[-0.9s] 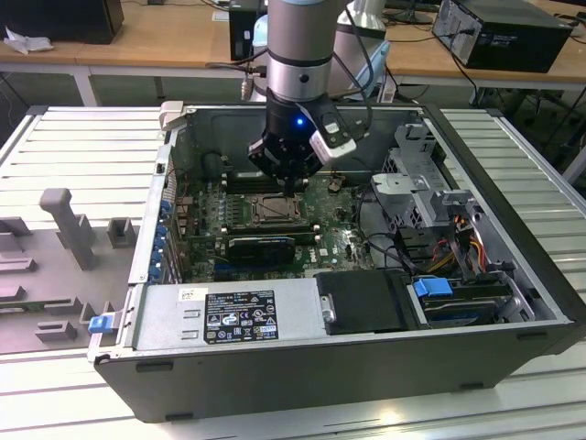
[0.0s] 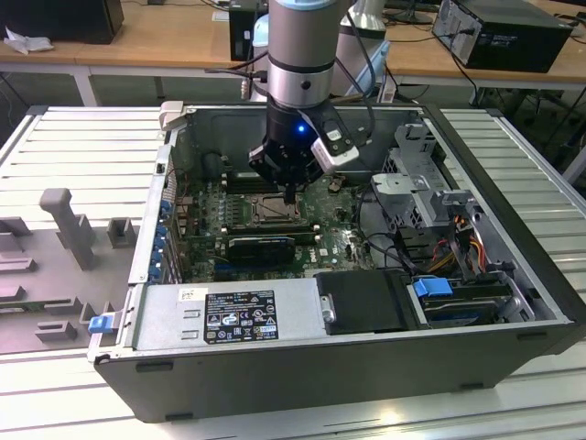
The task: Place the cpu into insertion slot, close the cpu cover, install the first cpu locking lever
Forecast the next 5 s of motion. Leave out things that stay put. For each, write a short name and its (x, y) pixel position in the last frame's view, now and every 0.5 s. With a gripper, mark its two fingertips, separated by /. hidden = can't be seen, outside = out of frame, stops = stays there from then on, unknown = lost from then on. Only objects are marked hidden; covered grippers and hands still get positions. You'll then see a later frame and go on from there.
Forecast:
gripper: (290, 200)/(289, 201) (289, 199)/(289, 199) (288, 202)/(288, 202) (287, 208)/(287, 208) (285, 212)/(284, 212) (266, 217)/(266, 217) (266, 221)/(265, 221) (261, 222)/(261, 222) (252, 221)/(252, 221) stops

